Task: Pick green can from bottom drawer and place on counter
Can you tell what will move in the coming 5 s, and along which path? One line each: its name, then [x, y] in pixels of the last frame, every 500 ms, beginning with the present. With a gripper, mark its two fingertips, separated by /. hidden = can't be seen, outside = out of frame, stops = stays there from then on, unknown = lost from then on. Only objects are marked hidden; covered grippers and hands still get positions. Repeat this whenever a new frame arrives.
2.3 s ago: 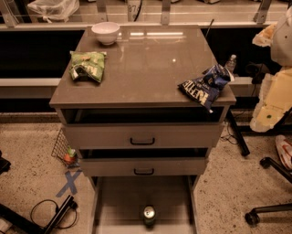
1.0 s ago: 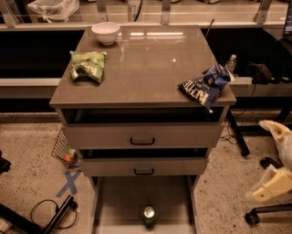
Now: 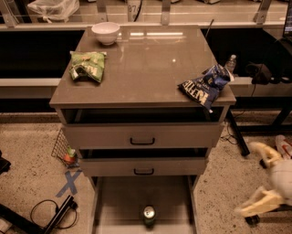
robot gripper: [250, 144]/[236, 212] [221, 165]/[206, 226] [205, 178]/[192, 232] [195, 184]/[186, 232] [183, 184]/[175, 232] [177, 186]/[170, 230] [170, 189]/[163, 229] [161, 193]/[155, 227] [152, 197]/[146, 225] [150, 201]/[145, 224] [148, 205]/[144, 222]

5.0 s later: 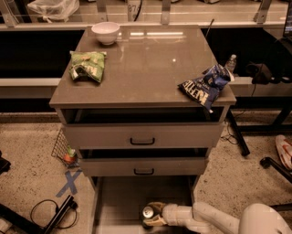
green can: [148, 218] [150, 218] [156, 219] [167, 210] [177, 198] [176, 193] [174, 172] [172, 141] [167, 111] [166, 102] [167, 75]
robot gripper: [148, 205]/[144, 222] [151, 205]/[147, 223] [156, 205]/[154, 225] [168, 195]/[165, 216] [177, 182]/[173, 204] [175, 177]/[171, 199] [174, 155]/[168, 175] [172, 122]/[164, 141] [167, 91]/[156, 108] [165, 82]/[155, 98] [167, 55]/[155, 69]

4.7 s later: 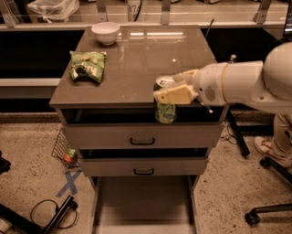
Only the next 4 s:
green can: [165, 100] [168, 65] [170, 36] [168, 30] [166, 30] [160, 30] [159, 37] [157, 44] [157, 44]
robot gripper: [165, 80]/[154, 95] [168, 46]/[156, 59] [170, 17]/[161, 26] [168, 14]/[159, 22] [166, 14]/[157, 21] [160, 16]/[151, 23] [158, 22]/[151, 28] [157, 30]/[148, 36] [157, 30]/[149, 36]

